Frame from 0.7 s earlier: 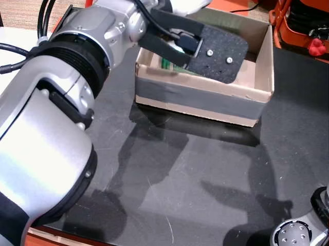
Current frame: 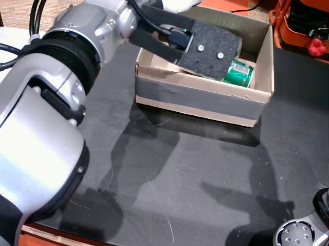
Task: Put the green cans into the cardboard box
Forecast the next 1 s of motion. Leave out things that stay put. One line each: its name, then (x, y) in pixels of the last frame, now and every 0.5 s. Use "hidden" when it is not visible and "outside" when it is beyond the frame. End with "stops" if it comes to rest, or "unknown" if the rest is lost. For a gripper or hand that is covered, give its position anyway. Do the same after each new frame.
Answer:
dented green can: (216, 66) (213, 67) (224, 71)

